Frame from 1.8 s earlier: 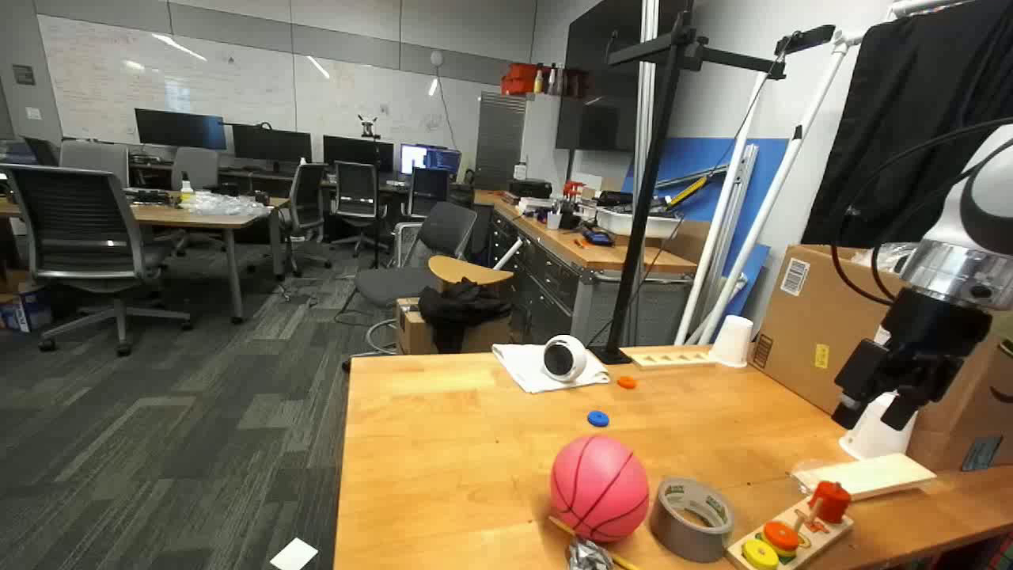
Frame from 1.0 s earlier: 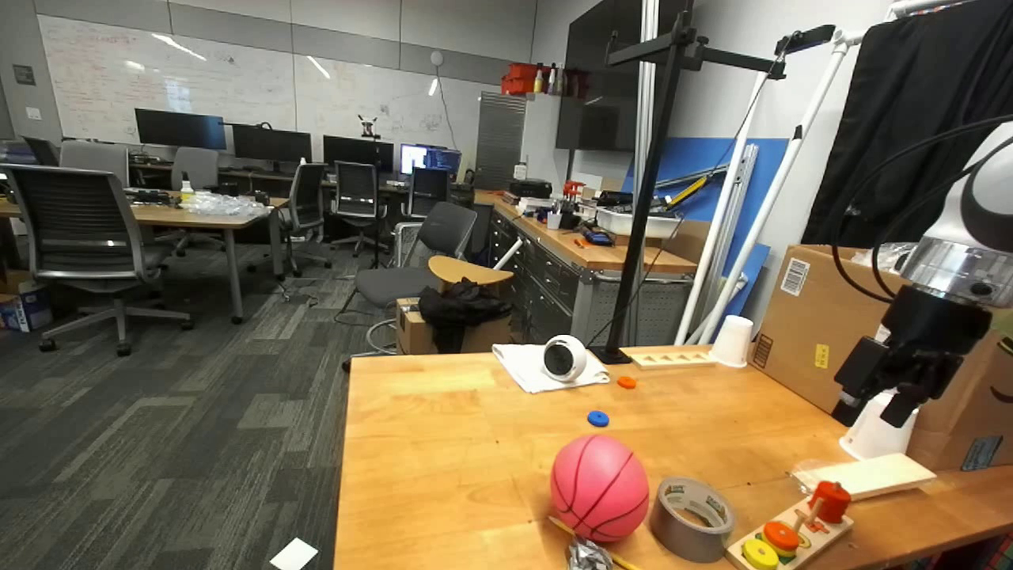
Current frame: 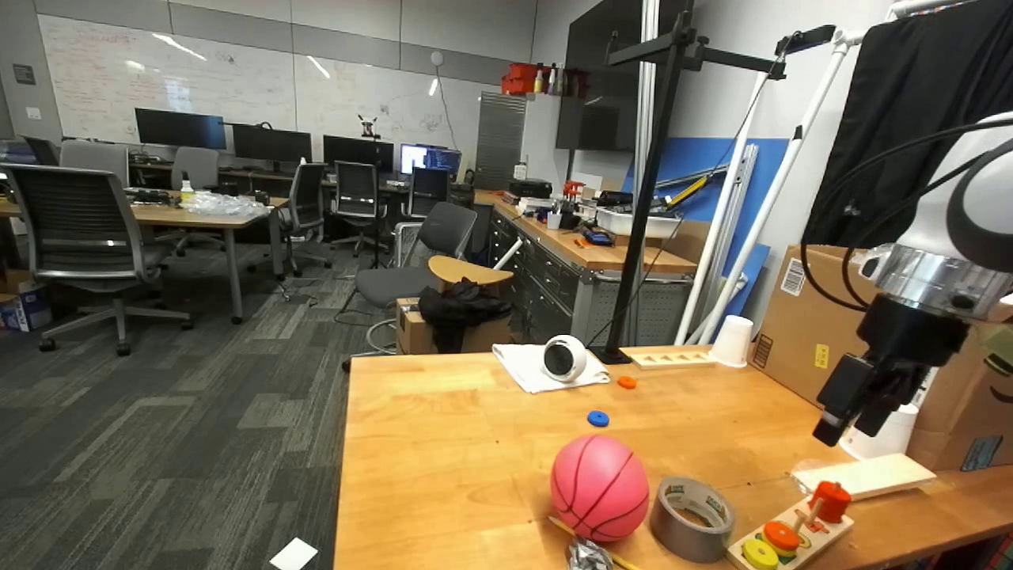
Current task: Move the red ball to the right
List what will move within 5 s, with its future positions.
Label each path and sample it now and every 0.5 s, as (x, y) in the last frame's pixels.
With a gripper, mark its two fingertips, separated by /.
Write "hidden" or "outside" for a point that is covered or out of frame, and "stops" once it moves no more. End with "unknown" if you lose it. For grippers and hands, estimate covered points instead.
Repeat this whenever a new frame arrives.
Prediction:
pink-red basketball: (600, 488) (600, 488) (600, 488) (600, 488) (608, 479) (637, 448) (655, 429) hidden (767, 410) (792, 423) (797, 429)
gripper: (864, 431)/(827, 441) (772, 455)/(742, 485) (641, 552)/outside (514, 530)/outside (579, 472)/(539, 491) (671, 356)/(654, 389) (666, 451)/(659, 514) (644, 468)/(629, 522) (668, 443)/(641, 473) (716, 440)/(676, 452) (768, 455)/(721, 459)

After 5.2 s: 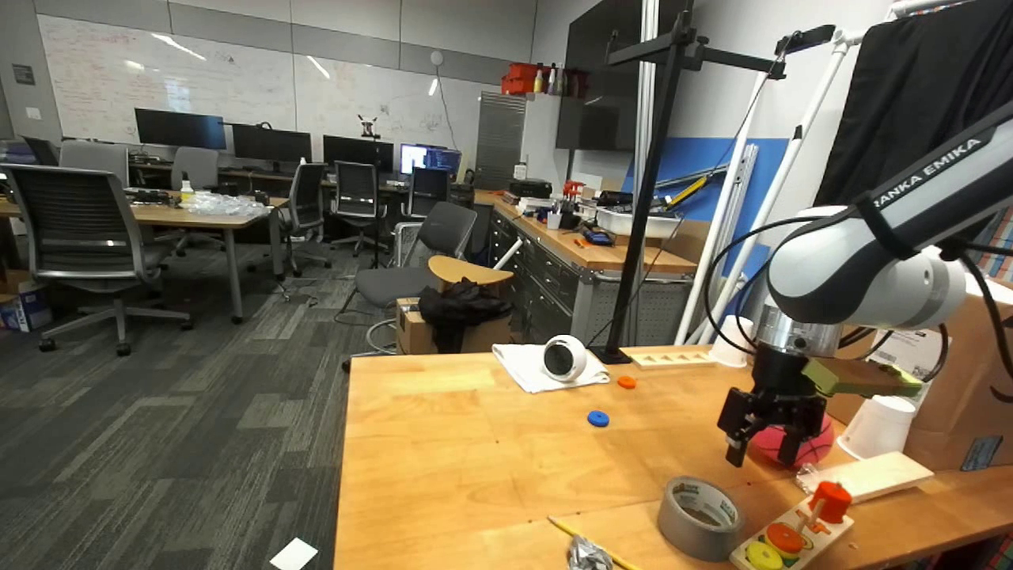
pink-red basketball: (791, 429) (781, 429) (774, 432) (735, 408) (709, 394) (681, 386) (658, 383) (653, 394) (666, 383) (703, 378) (740, 374)
gripper: (784, 462)/(737, 465) (799, 465)/(754, 473) (786, 451)/(746, 464) (730, 398)/(701, 420) (684, 376)/(665, 409) (660, 409)/(631, 432) (626, 407)/(594, 420) (612, 404)/(579, 414) (687, 369)/(654, 379) (790, 293)/(756, 318) (708, 349)/(675, 382)

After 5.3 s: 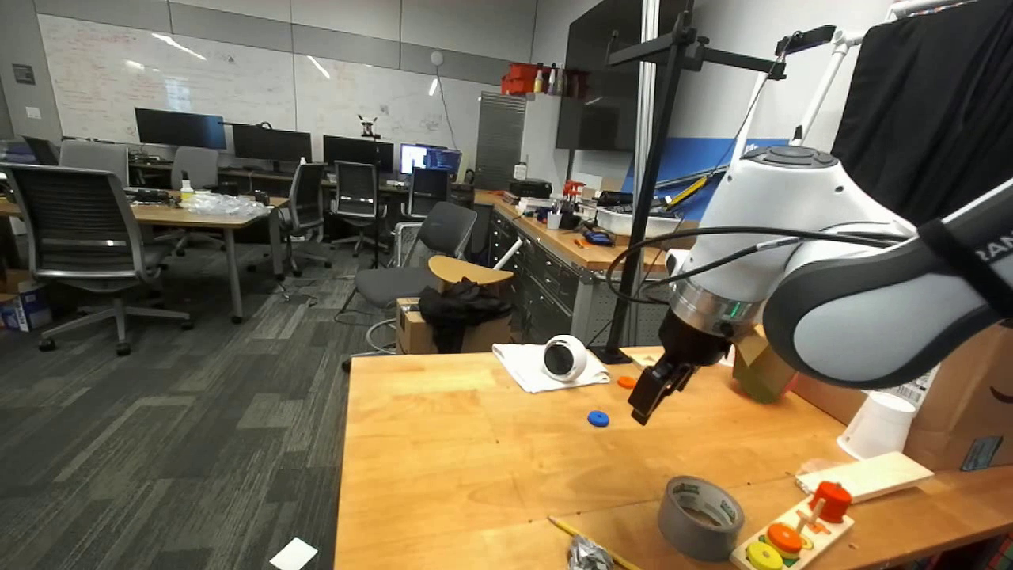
pink-red basketball: (765, 370) (789, 389) (813, 407) (833, 422) (837, 426) (836, 424) (833, 423) (800, 417) (765, 396) (772, 394) (780, 391)
gripper: (673, 386)/(639, 419) (663, 420)/(628, 447) (692, 401)/(659, 425) (734, 396)/(702, 421) (795, 416)/(758, 442) (854, 422)/(809, 449) (869, 427)/(820, 451) (801, 421)/(756, 440) (750, 385)/(716, 411) (783, 369)/(754, 401) (749, 392)/(719, 424)

